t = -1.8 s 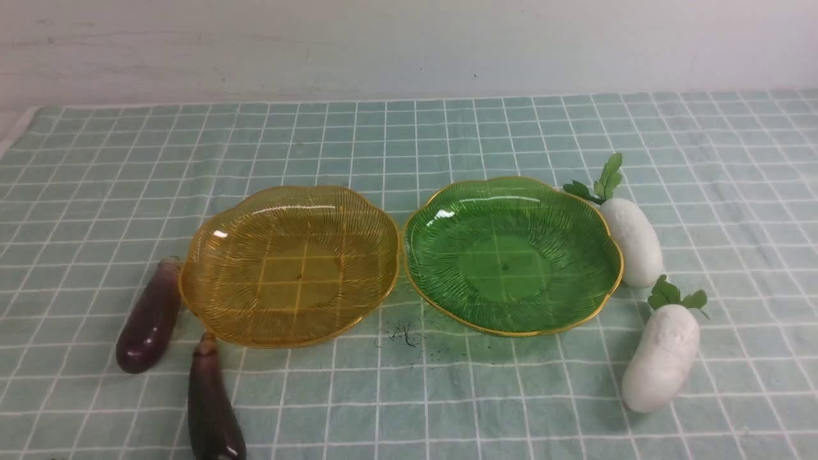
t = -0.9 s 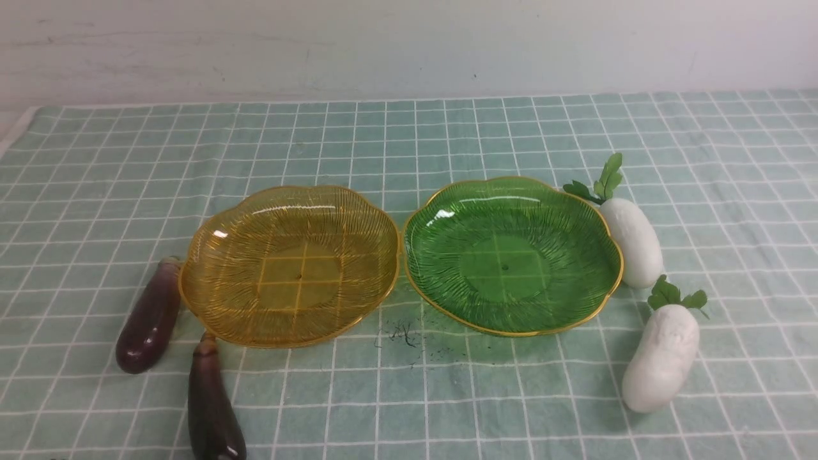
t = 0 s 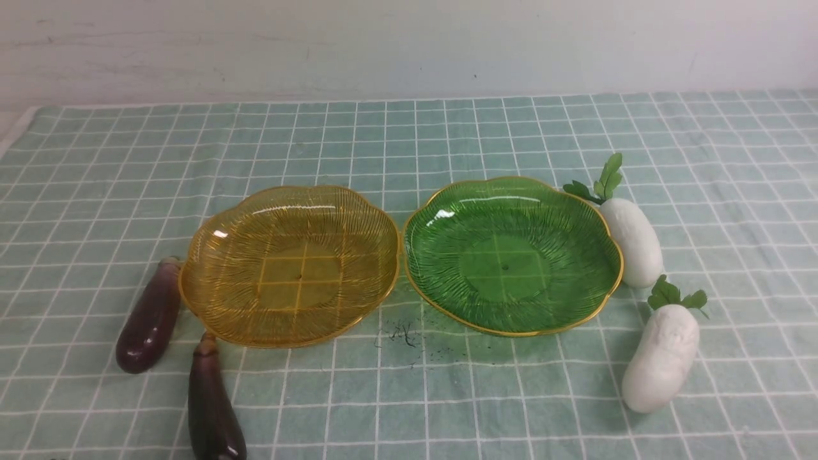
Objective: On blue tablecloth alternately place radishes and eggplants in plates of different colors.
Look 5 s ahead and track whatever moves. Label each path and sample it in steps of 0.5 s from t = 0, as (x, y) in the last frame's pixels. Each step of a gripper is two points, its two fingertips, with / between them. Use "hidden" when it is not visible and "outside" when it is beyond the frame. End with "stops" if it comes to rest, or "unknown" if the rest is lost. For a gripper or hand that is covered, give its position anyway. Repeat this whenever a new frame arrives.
white radish with leaves: (662, 354) (662, 354) (662, 354) (662, 354) (662, 354) (670, 361) (694, 367) (655, 316) (591, 251) (554, 250) (479, 243)
robot's left gripper: outside outside (120, 432)/(120, 432) (187, 456)/(187, 456) outside stops
robot's right gripper: outside outside outside (789, 394)/(790, 394) (706, 348)/(739, 353) (647, 335)/(706, 351) (655, 363)/(702, 372) (645, 256)/(691, 262) (546, 222)/(584, 217) (544, 239)/(587, 233) (610, 201)/(663, 197)

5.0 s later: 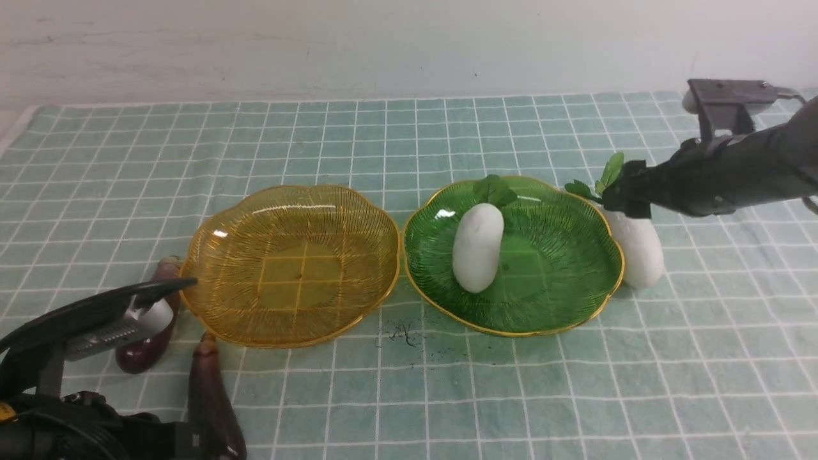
white radish with leaves: (479, 243) (513, 250) (493, 248) (520, 251) (535, 252) (531, 251) (527, 251) (529, 251) (532, 248) stops
white radish with leaves: (628, 235) (628, 235) (630, 236) (651, 228) (626, 199) (584, 231) (538, 277) (508, 300) (505, 296) (501, 293) (500, 291)
dark purple eggplant: (213, 408) (213, 408) (213, 408) (213, 408) (213, 408) (213, 408) (213, 408) (208, 410) (195, 415) (182, 421) (124, 424)
robot's left gripper: outside outside outside outside outside outside (161, 454)/(197, 447) (188, 456)/(222, 443) (203, 429)/(241, 413) (207, 441)/(244, 426) outside
robot's right gripper: (610, 201)/(663, 197) (622, 208)/(670, 214) (615, 225)/(662, 234) (624, 233)/(660, 239) (638, 177)/(675, 185) (530, 227)/(573, 223) (574, 210)/(609, 208) (722, 202)/(722, 202) (782, 299)/(782, 299) stops

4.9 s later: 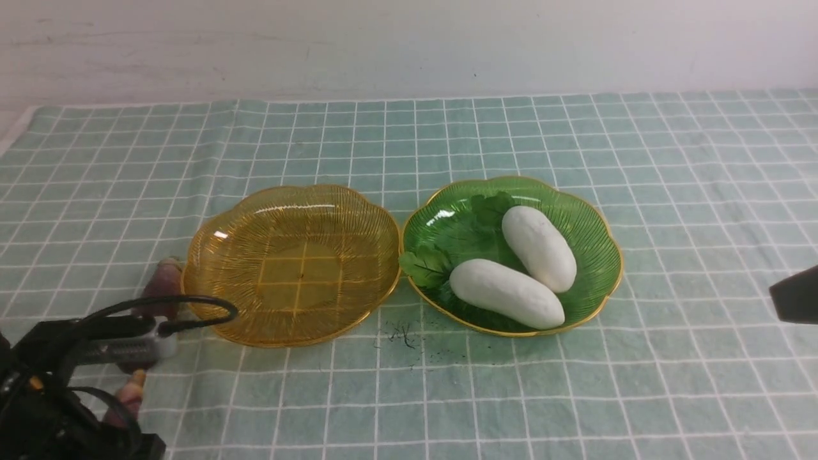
dark purple eggplant: (115, 432) (181, 372) (246, 312) (272, 281) (271, 281) (275, 282) (272, 282) (282, 279) (306, 276) (311, 275) (314, 275)
purple eggplant: (150, 319) (150, 319) (150, 319) (150, 319) (147, 314) (137, 314) (148, 278) (200, 245) (261, 271) (271, 269) (275, 269)
robot's left gripper: outside (140, 319)/(183, 318) (227, 277)/(270, 269) (98, 233)/(163, 237) (87, 347)/(148, 344) (113, 350)/(162, 347) (43, 323)/(89, 325) (182, 292)/(219, 287) (181, 298)/(229, 291) (180, 303)/(228, 297) (184, 308)/(221, 303)
robot's right gripper: (783, 300)/(783, 300) (758, 334)/(758, 334) (758, 333)/(758, 333) (763, 334)/(763, 334) (763, 334)/(763, 334) (764, 334)/(764, 334) (764, 334)/(764, 334) (766, 334)/(766, 334) outside outside outside

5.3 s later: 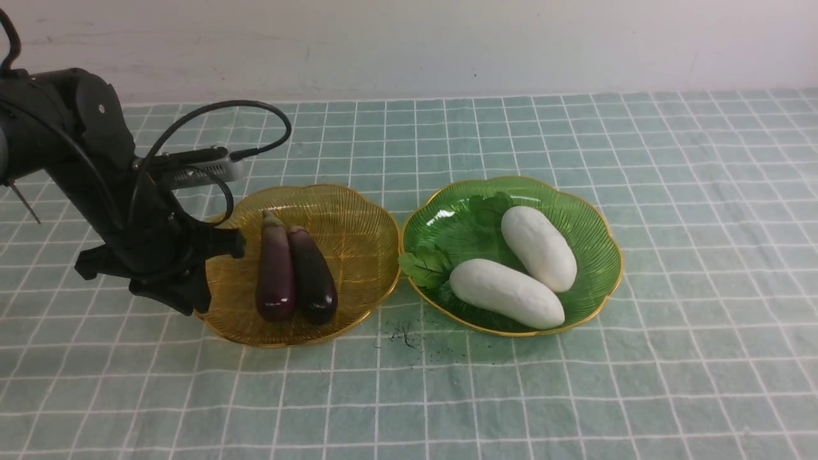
robot's left gripper: (197, 308)/(207, 307) (190, 279)/(190, 279) (134, 200)/(134, 200) (44, 143)/(44, 143) outside (20, 343)/(20, 343) (40, 384)/(40, 384) (62, 443)/(62, 443) outside stops

